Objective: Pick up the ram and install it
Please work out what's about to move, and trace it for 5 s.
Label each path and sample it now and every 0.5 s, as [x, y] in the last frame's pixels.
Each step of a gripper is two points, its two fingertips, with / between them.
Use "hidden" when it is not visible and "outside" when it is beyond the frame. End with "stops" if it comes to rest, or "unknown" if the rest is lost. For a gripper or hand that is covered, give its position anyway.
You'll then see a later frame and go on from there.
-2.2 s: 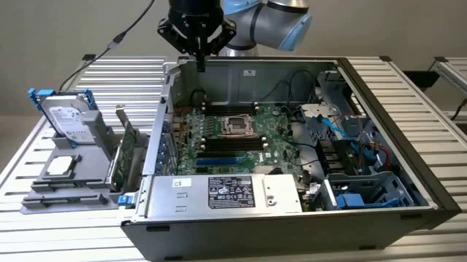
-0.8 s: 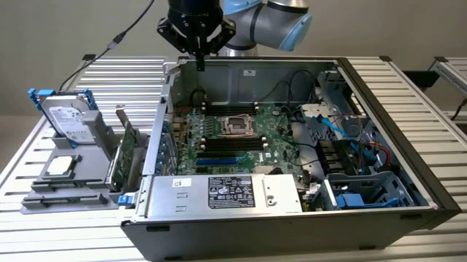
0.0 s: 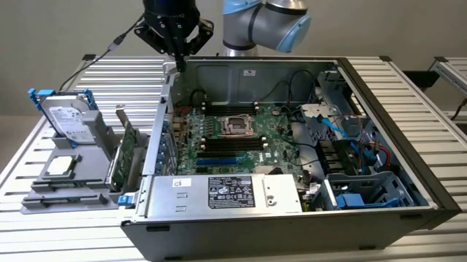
gripper: [183, 68]/[182, 68] [173, 70]/[172, 70] [168, 73]/[168, 73] [163, 75]/[162, 75] [155, 76]/[155, 76] [146, 78]/[146, 78] [136, 81]/[136, 81] [126, 83]/[126, 83] [117, 85]/[117, 85] [109, 88]/[108, 88] [101, 91]/[101, 91]

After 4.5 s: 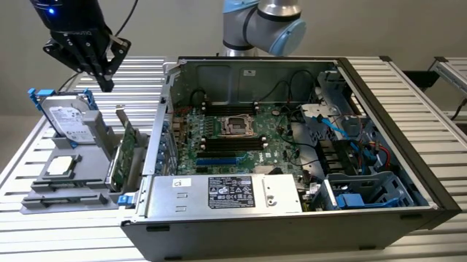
gripper: [109, 88]/[108, 88] [101, 91]/[101, 91] [95, 95]/[95, 95] [90, 98]/[90, 98] [85, 101]/[84, 101] [79, 105]/[79, 105] [74, 109]/[74, 109] [70, 113]/[69, 113] [66, 118]/[65, 118] [62, 123]/[61, 123] [59, 127]/[58, 127]

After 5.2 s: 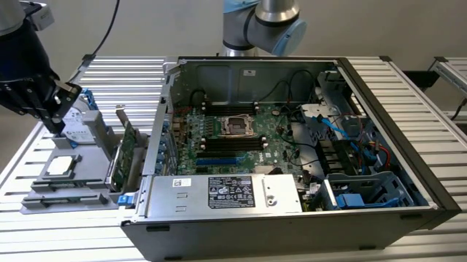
gripper: [58, 129]/[57, 129] [57, 132]/[57, 132] [57, 134]/[57, 134] [57, 136]/[57, 136] [56, 137]/[56, 137] [56, 137]/[56, 137] [56, 137]/[56, 137] [56, 137]/[55, 137] [55, 139]/[55, 139] stops

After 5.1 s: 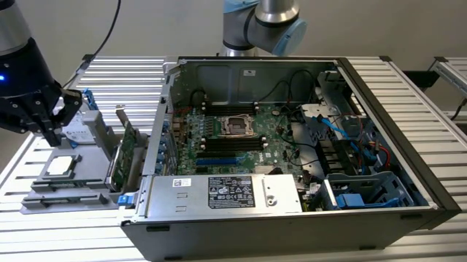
gripper: [56, 142]/[55, 142] [56, 144]/[56, 144] [57, 146]/[57, 146] [59, 147]/[58, 147] [61, 146]/[61, 146] [62, 146]/[62, 146] [62, 147]/[62, 148] [62, 149]/[62, 149] stops

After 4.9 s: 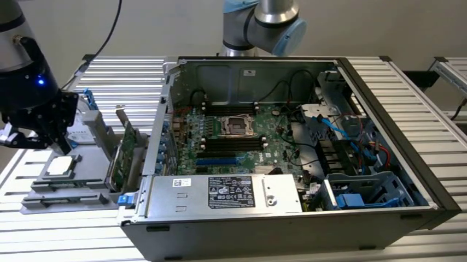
gripper: [63, 151]/[63, 152] [63, 152]/[63, 152] [62, 153]/[62, 153] [62, 153]/[62, 154] [62, 154]/[62, 154] [62, 154]/[61, 155] [62, 153]/[61, 156] [63, 149]/[58, 161] [58, 154]/[53, 166] [53, 162]/[48, 174] [51, 170]/[46, 183]

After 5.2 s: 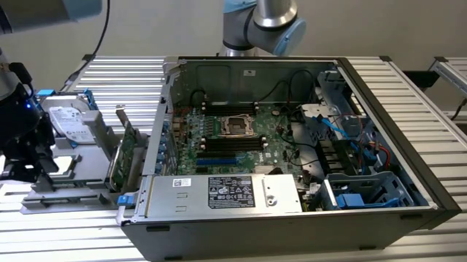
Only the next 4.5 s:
gripper: [51, 172]/[45, 185] [52, 176]/[47, 189] [54, 179]/[49, 192] [57, 182]/[52, 194] [59, 184]/[55, 197] [62, 187]/[57, 199] [64, 189]/[60, 202] [66, 192]/[62, 204] stops

